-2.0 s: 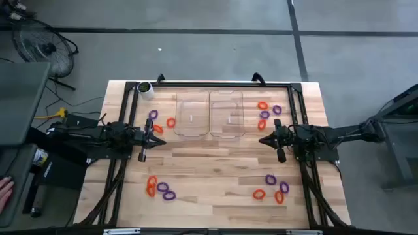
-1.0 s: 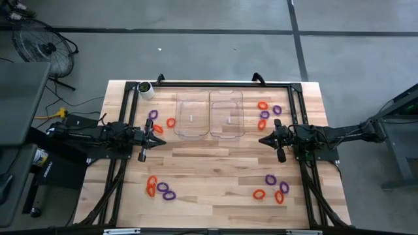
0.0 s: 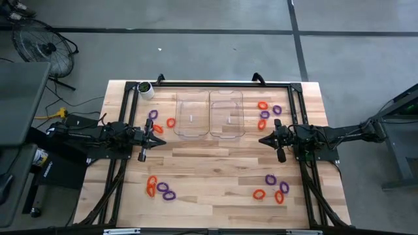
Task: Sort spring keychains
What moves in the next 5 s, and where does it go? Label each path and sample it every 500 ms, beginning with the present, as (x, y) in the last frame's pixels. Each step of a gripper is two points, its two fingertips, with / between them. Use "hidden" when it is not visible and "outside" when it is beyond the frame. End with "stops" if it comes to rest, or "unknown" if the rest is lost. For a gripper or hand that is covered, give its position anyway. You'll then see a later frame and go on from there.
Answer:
robot's right gripper: (258, 141)/(258, 141) (258, 141)/(258, 141) (258, 141)/(258, 141) (258, 141)/(258, 141) (258, 141)/(258, 141) (259, 137)/(259, 136) (265, 119)/(267, 117) (271, 111)/(275, 109) (267, 108)/(271, 107) (265, 107)/(273, 104) (261, 102)/(268, 100)

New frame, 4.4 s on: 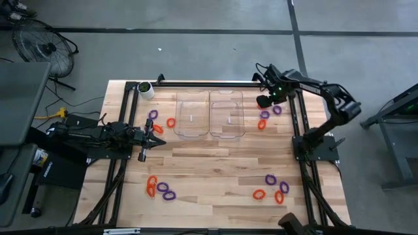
robot's right gripper: (266, 107)/(273, 105) (262, 103)/(269, 101) (261, 102)/(267, 97) (263, 107)/(267, 101) (262, 107)/(266, 102) (264, 105)/(267, 102) (264, 103)/(265, 102) (266, 102)/(266, 102) (264, 98)/(264, 98) (247, 91)/(247, 91) (235, 104)/(235, 104)

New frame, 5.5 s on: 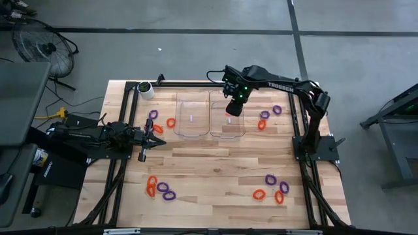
orange spring keychain: (230, 112) (233, 123) stops
robot's right gripper: (234, 109)/(235, 107) (237, 109)/(239, 105) (248, 103)/(252, 98) (264, 94)/(272, 87) (268, 110)/(277, 107) (264, 115)/(274, 115) (265, 118)/(275, 118) (266, 118)/(273, 118) (268, 117)/(271, 118) (269, 117)/(270, 117) (270, 115)/(271, 115)

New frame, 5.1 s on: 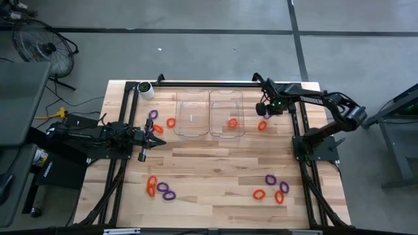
purple spring keychain: (268, 114) hidden (238, 82) (215, 95) (204, 104) (199, 107) (197, 116) (196, 122) stops
robot's right gripper: (270, 114)/(270, 114) (262, 98)/(262, 98) (240, 81)/(240, 81) (215, 93)/(215, 93) (202, 101)/(202, 101) (199, 105)/(199, 105) (198, 107)/(200, 102) (216, 87)/(221, 81) (248, 84)/(254, 80) (259, 94)/(265, 90) (266, 112)/(273, 110)

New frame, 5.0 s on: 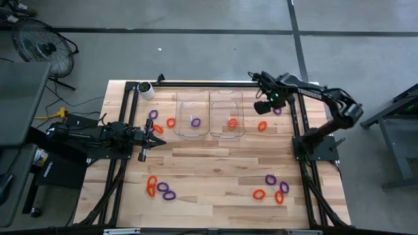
orange spring keychain: (263, 126) (263, 126) (263, 126) (263, 126) (264, 125) (265, 121) (266, 117) (253, 99) (237, 96) (225, 110) hidden
robot's right gripper: (266, 112)/(273, 110) (264, 123)/(271, 124) (263, 125)/(270, 126) (264, 127)/(271, 128) (268, 128)/(270, 128) (271, 129)/(271, 129) (268, 115)/(268, 115) (258, 90)/(258, 90) (235, 95)/(235, 94) (224, 112)/(224, 112) (227, 118)/(227, 118)

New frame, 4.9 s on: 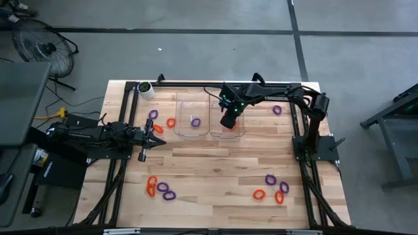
robot's right gripper: (227, 119)/(227, 118) (226, 120)/(227, 117) (234, 108)/(239, 104) (259, 99)/(268, 96) (266, 103)/(275, 102) (268, 112)/(277, 111) (267, 107)/(276, 108) (264, 112)/(273, 112) (270, 116)/(279, 114) stops

